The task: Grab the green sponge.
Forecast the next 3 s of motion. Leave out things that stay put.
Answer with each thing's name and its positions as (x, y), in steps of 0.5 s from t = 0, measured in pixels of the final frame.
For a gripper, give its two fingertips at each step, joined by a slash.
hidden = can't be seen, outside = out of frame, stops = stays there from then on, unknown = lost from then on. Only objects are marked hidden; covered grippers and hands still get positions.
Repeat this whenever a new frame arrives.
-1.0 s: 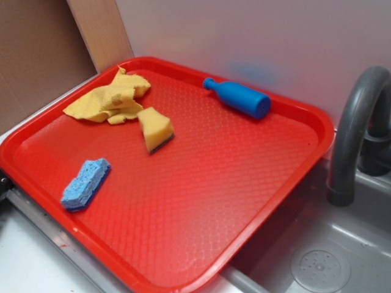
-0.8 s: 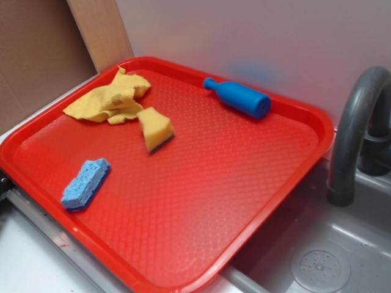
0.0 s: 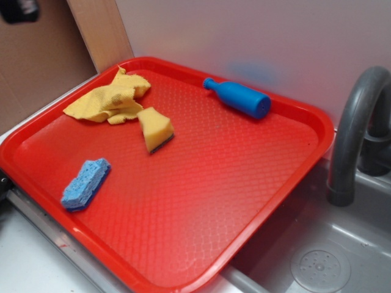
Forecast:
yellow sponge with green scouring pad: (155, 129) (155, 129) (155, 129) (155, 129) (142, 110) (110, 61) (78, 12)
robot's right gripper: outside/(7, 5) (60, 47)/(109, 31) (119, 86)/(161, 69) (122, 110)/(163, 95) (130, 121)/(164, 108) (121, 92)/(144, 86) outside

